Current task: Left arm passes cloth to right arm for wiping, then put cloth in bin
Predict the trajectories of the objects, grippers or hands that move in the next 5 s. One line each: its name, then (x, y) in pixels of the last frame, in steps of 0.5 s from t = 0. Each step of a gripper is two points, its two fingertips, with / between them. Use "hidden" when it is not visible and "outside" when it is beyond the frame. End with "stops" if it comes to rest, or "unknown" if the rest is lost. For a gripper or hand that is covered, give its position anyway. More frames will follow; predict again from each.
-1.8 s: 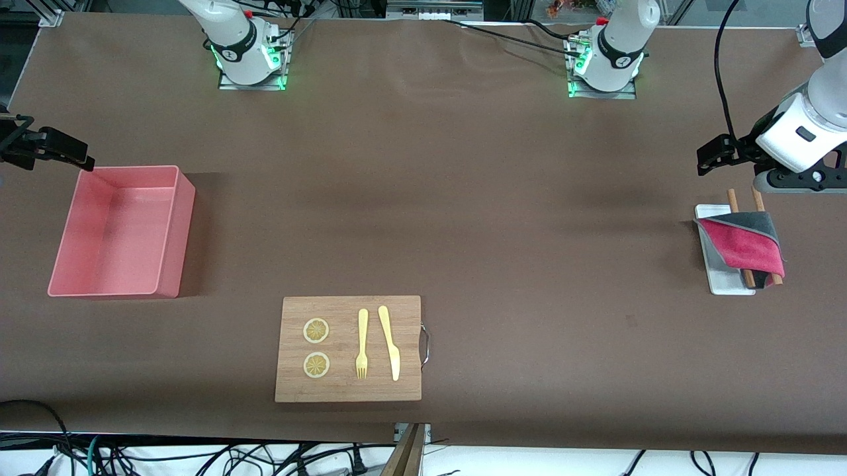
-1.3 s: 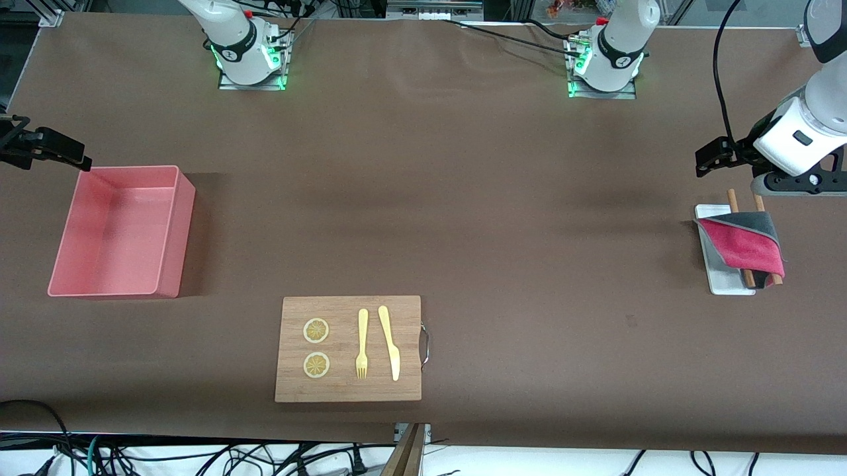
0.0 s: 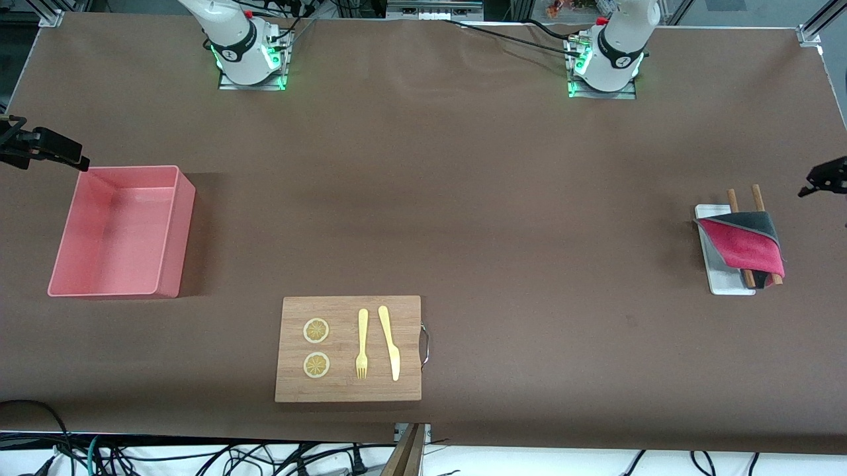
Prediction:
grey and pink cloth: (745, 243) (745, 243) (745, 243) (745, 243) (745, 243) (745, 243) (756, 242) (772, 237) (773, 218) (642, 237) (523, 248)
robot's left gripper: (804, 194)/outside (816, 228)/(842, 266) (805, 246)/(809, 284) (784, 254)/(780, 282) (786, 252)/(782, 277) (780, 254)/(778, 266) (788, 254)/(788, 255) (836, 225)/(836, 226) (827, 187)/(827, 188) (691, 195)/(692, 196) (534, 212)/(535, 212)
robot's right gripper: (30, 164)/(85, 166) (29, 164)/(85, 166) (29, 164)/(85, 166) (30, 164)/(85, 166) (30, 164)/(85, 166) (30, 165)/(85, 167) (30, 165)/(85, 167) (30, 165)/(86, 167) (33, 165)/(88, 167) (64, 185)/(114, 185) (122, 213)/(167, 218)

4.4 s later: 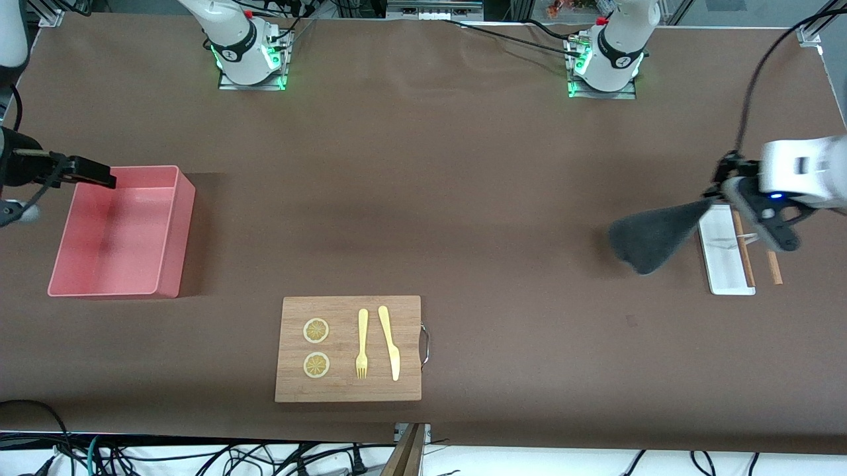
grey and pink cloth: (654, 235) (535, 247) (436, 243) (383, 228) (359, 215) (354, 208) (356, 215) (356, 211) (355, 212) (356, 213) (363, 210)
robot's left gripper: (708, 194)/(708, 195) (547, 208)/(548, 209) (428, 207)/(429, 208) (334, 166)/(335, 167) (326, 167)/(327, 168) stops
robot's right gripper: (61, 182)/(112, 183) (113, 208)/(158, 213) (203, 230)/(243, 244) (252, 229)/(285, 247) (290, 216)/(321, 238) (276, 195)/(307, 220) (270, 179)/(296, 211) (273, 174)/(291, 211) (292, 181)/(303, 220) (308, 181)/(319, 219) (322, 193)/(326, 205)

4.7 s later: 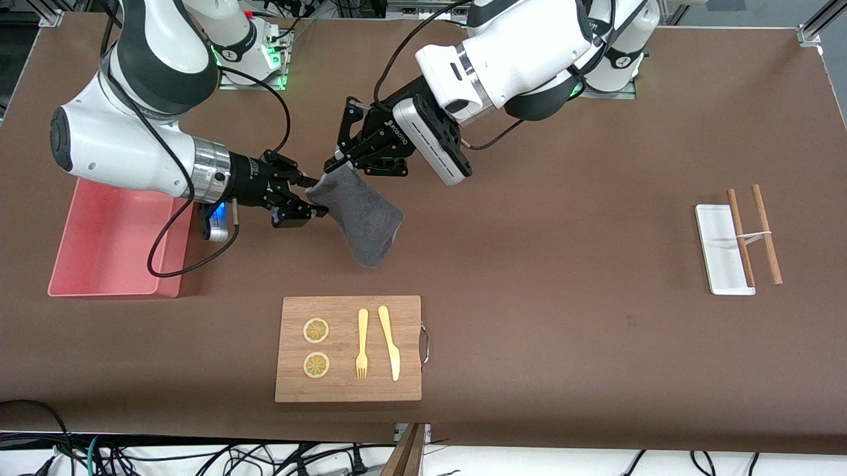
grey and pink cloth: (359, 213) (364, 210) (350, 229) (351, 239) (339, 239) (313, 237) (286, 236) (264, 236) (253, 232) hidden (298, 257)
robot's left gripper: (326, 169)/(327, 170) (327, 170)/(328, 171) (331, 167)/(350, 185) (389, 177)/(432, 215) (494, 230)/(540, 252) (545, 227)/(592, 244) (610, 236)/(658, 248) (655, 224)/(704, 240) (685, 215)/(738, 229) (709, 212)/(764, 224) (714, 212)/(771, 225)
robot's right gripper: (317, 185)/(325, 213) (324, 199)/(324, 199) (322, 200)/(323, 201) (319, 208)/(319, 208) (307, 214)/(307, 215) (260, 222)/(261, 223) (208, 227)/(209, 227) (171, 238)/(172, 238) (229, 252)/(230, 252) (281, 258)/(282, 258) (328, 264)/(328, 264)

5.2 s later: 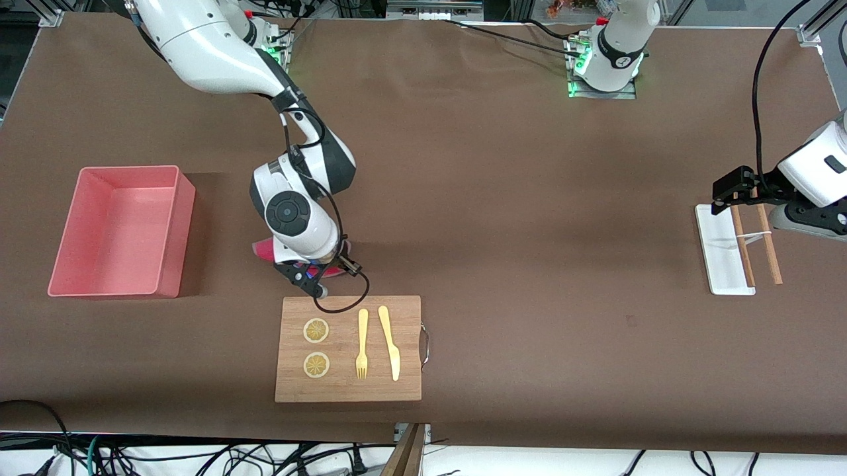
grey and pink cloth: (298, 257) (351, 263) (362, 263) (341, 253) (314, 242) (278, 240) (229, 236) (159, 224) (109, 203) (107, 193) (130, 215)
robot's left gripper: (715, 210)/(773, 222) (722, 196)/(780, 207) (712, 173)/(771, 182) (703, 179)/(760, 189) stops
robot's right gripper: (344, 265)/(344, 265) (377, 266)/(378, 267) (373, 263)/(374, 264) (323, 240)/(324, 241) (282, 235)/(282, 235) (236, 239)/(236, 239) (198, 239)/(199, 239) (129, 200)/(130, 200) (57, 173)/(58, 173) (51, 179)/(52, 179) (86, 200)/(87, 200)

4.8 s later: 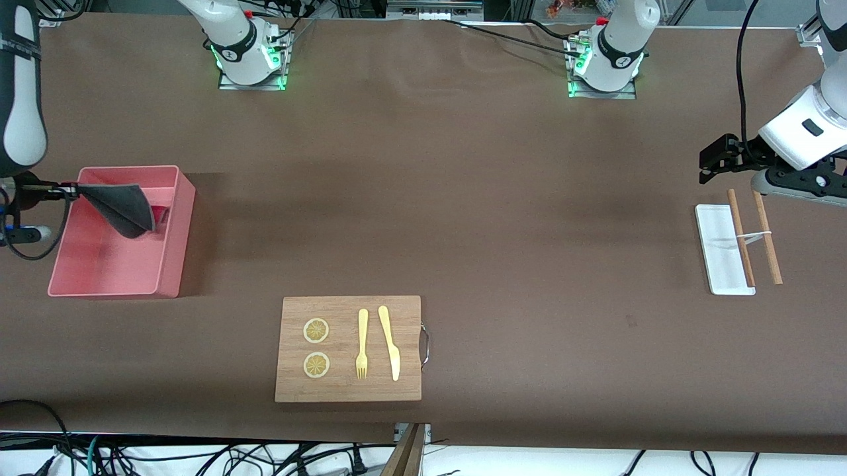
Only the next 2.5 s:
grey and pink cloth: (127, 209) (135, 226) (139, 231) (144, 227) stops
robot's right gripper: (75, 194)/(76, 194) (102, 210)/(103, 210) (119, 229)/(121, 229) (89, 233)/(118, 231) (42, 197)/(90, 194) (38, 158)/(92, 155)

